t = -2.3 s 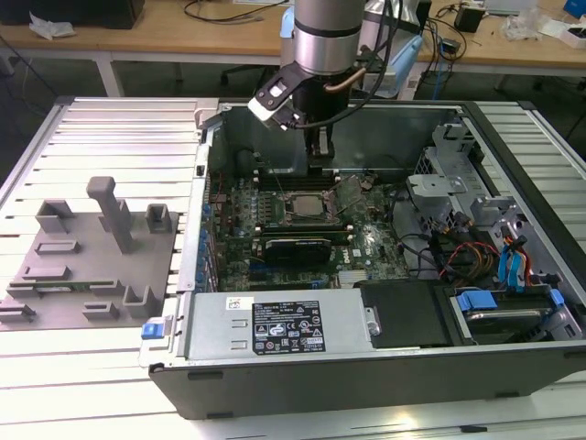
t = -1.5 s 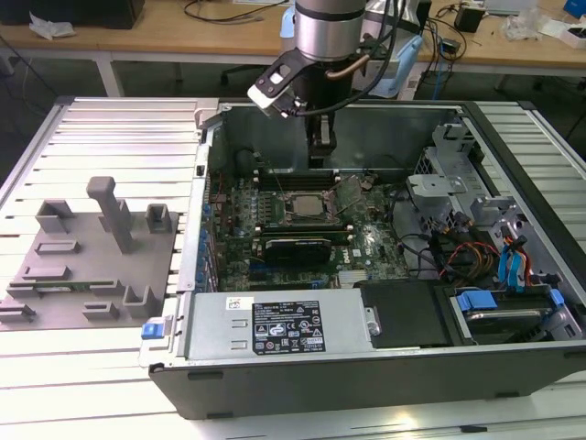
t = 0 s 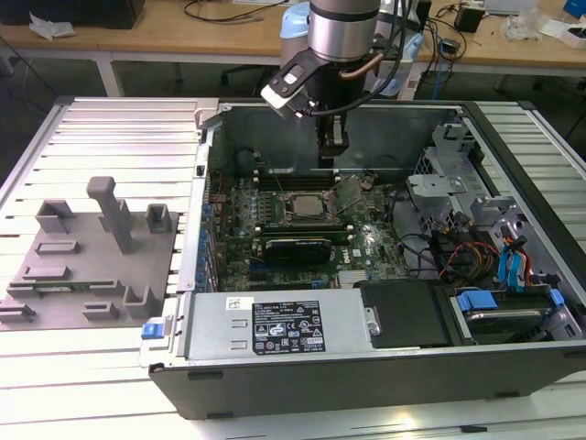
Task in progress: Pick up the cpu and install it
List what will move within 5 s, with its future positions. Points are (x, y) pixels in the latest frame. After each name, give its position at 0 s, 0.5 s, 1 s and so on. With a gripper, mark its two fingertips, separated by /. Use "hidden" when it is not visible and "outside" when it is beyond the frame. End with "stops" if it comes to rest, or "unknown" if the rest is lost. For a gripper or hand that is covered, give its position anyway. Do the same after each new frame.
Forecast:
gripper: (325, 168)/(325, 168) (329, 168)/(329, 168) (331, 168)/(331, 168) (334, 168)/(334, 168) (339, 168)/(339, 168) (344, 168)/(344, 168) (353, 168)/(353, 168) (361, 173)/(361, 172) (366, 176)/(366, 175) (371, 178)/(371, 178) (369, 185)/(369, 185)

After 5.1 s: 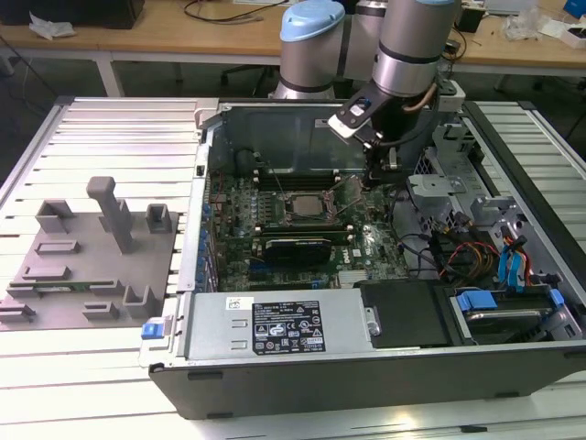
metal CPU socket retention frame: (346, 195) (346, 195) (346, 195) (345, 195) (343, 194) (342, 194) (337, 195) (328, 198) (319, 201) (310, 205) (309, 205)
gripper: (369, 186)/(369, 186) (368, 189)/(368, 189) (368, 189)/(368, 189) (367, 189)/(367, 189) (364, 189)/(364, 189) (360, 189)/(359, 189) (355, 189)/(355, 189) (348, 190)/(348, 189) (344, 190)/(344, 189) (336, 190)/(336, 190) (334, 190)/(334, 190)

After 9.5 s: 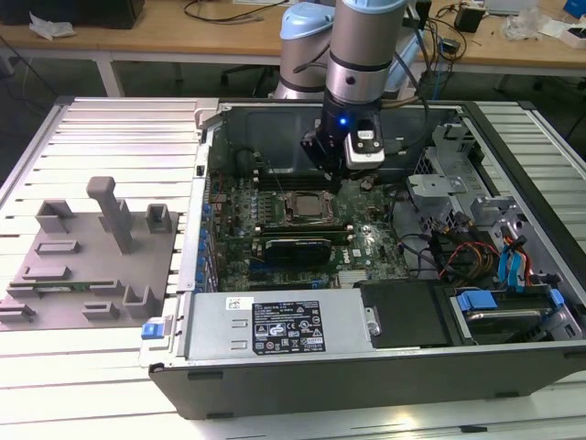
gripper: (335, 192)/(334, 192) (335, 192)/(334, 192) (335, 192)/(334, 192) (334, 192)/(334, 192) (330, 193)/(330, 193) (328, 193)/(328, 193) (323, 194)/(323, 194) (319, 195)/(318, 195) (313, 196)/(313, 196) (309, 197)/(309, 197) (305, 198)/(304, 198)

